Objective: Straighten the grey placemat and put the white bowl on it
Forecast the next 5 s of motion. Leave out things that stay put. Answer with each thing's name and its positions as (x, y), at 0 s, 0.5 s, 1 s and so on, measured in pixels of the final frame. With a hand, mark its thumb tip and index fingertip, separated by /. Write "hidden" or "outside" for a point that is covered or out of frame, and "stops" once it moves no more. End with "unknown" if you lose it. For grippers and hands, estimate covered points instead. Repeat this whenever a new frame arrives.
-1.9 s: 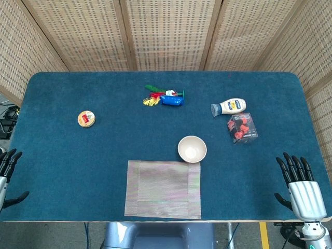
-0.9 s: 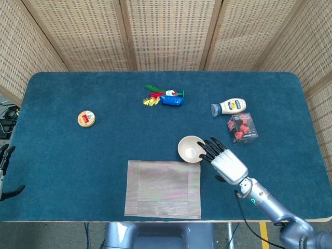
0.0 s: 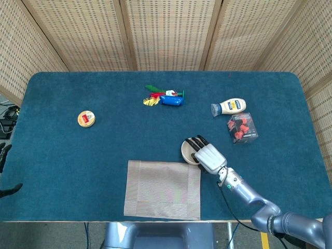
white bowl: (195, 151) (200, 143) (260, 160) (268, 168) (264, 168) stops
left robot hand: (22, 184)/(11, 145) (24, 185)/(14, 146) (26, 188)/(18, 149) (26, 189)/(17, 150) (26, 189)/(17, 150) (51, 189)/(52, 152) (93, 197)/(105, 174) (115, 205)/(128, 196) (122, 210)/(132, 205) (125, 211)/(135, 208) (129, 211)/(137, 207)
right robot hand: (198, 165)/(192, 155) (208, 158)/(204, 148) (267, 177)/(265, 167) (273, 184)/(272, 175) (269, 187)/(263, 160) (268, 184)/(268, 148) (270, 180)/(274, 144) stops

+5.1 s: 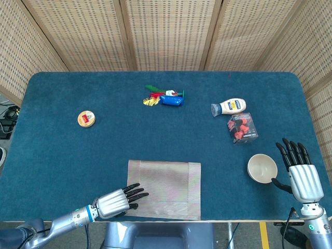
grey placemat: (163, 189) (164, 189) (164, 188) (165, 187) (161, 178) (151, 157) (141, 149) (137, 149) stops
left robot hand: (130, 211)/(137, 206) (133, 210)/(139, 207) (134, 207)/(139, 205) (138, 195)/(142, 191) (133, 166)/(135, 160) (109, 128)/(110, 123) (83, 123)/(80, 100) (57, 141)/(49, 103) (41, 159)/(31, 120) (37, 167)/(26, 127) (37, 167)/(26, 127)
right robot hand: (272, 179)/(276, 143) (271, 179)/(275, 144) (271, 179)/(276, 144) (271, 179)/(276, 144) (271, 180)/(276, 144) (270, 180)/(275, 144) (265, 182)/(266, 147) (245, 184)/(235, 153) (215, 185)/(194, 161) (196, 180)/(172, 159) (187, 177)/(165, 159)

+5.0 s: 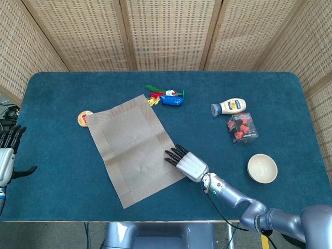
grey placemat: (137, 149) (135, 147) (134, 146) (134, 146) (134, 146) (134, 148) (147, 161) (162, 165) (163, 154) (164, 151) (164, 151)
left robot hand: (37, 167)/(26, 127) (37, 167)/(26, 127) (39, 167)/(28, 128) (39, 168)/(29, 128) (40, 168)/(30, 128) (41, 168)/(32, 129) (44, 171)/(36, 131) (45, 172)/(38, 132) (43, 169)/(36, 130) (49, 169)/(45, 131) (68, 171)/(76, 138)
right robot hand: (187, 177)/(165, 159) (180, 175)/(159, 157) (177, 173)/(159, 158) (175, 170)/(161, 159) (173, 167)/(166, 160) (172, 168)/(165, 163) (189, 188)/(183, 183) (205, 175)/(198, 171) (201, 142)/(183, 131) (216, 134)/(196, 114) (255, 157)/(244, 124)

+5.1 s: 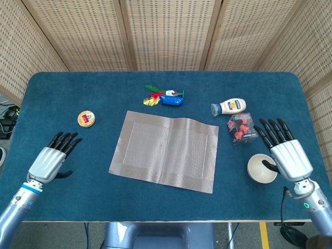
grey placemat: (164, 151) (164, 151) (164, 151) (164, 151) (164, 151) (166, 150) (168, 150) (168, 151) (164, 156) (159, 165) (152, 171)
left robot hand: (72, 172)/(82, 139) (102, 172)/(115, 152) (111, 174)/(124, 158) (116, 175)/(129, 160) (114, 178)/(127, 163) (116, 175)/(128, 161) (119, 171)/(129, 159) (122, 168)/(129, 160) (126, 172)/(130, 169) (125, 188)/(130, 185) (118, 193)/(123, 191)
right robot hand: (262, 161)/(254, 126) (264, 181)/(266, 145) (265, 179)/(268, 144) (265, 179)/(268, 143) (265, 179)/(269, 143) (265, 179)/(268, 143) (265, 180)/(269, 143) (264, 180)/(269, 144) (264, 180)/(268, 144) (262, 181)/(267, 145) (261, 182)/(266, 146)

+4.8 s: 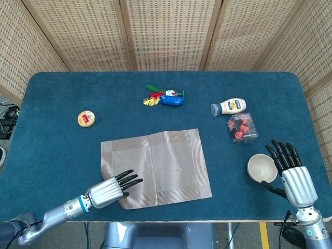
white bowl: (262, 169) (262, 169) (262, 169) (262, 169) (262, 169) (262, 169) (262, 168) (261, 166) (254, 163) (208, 161) (161, 163)
grey placemat: (155, 170) (148, 172) stops
left robot hand: (123, 197)/(128, 195) (113, 190)/(118, 187) (118, 193)/(123, 191) (110, 197)/(128, 184) (90, 186)/(104, 158) (60, 170)/(58, 133) (50, 168)/(44, 130) (48, 168)/(41, 129) (48, 167)/(41, 128) (45, 165)/(36, 126) (44, 162)/(35, 123)
right robot hand: (261, 182)/(266, 146) (262, 181)/(266, 146) (263, 181)/(268, 145) (264, 181)/(268, 145) (265, 185)/(266, 149) (267, 192)/(264, 163) (261, 189)/(258, 167) (259, 183)/(258, 175) (252, 180)/(252, 174) (211, 176)/(207, 168) (169, 176)/(163, 168)

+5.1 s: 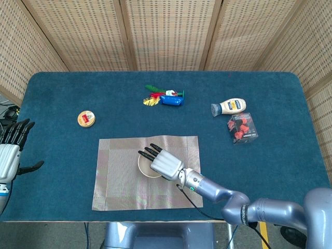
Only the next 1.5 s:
white bowl: (153, 163) (153, 167) (157, 168) (157, 172)
right robot hand: (161, 176)/(155, 168) (161, 178)/(153, 169) (165, 178)/(152, 166) (174, 175)/(151, 156)

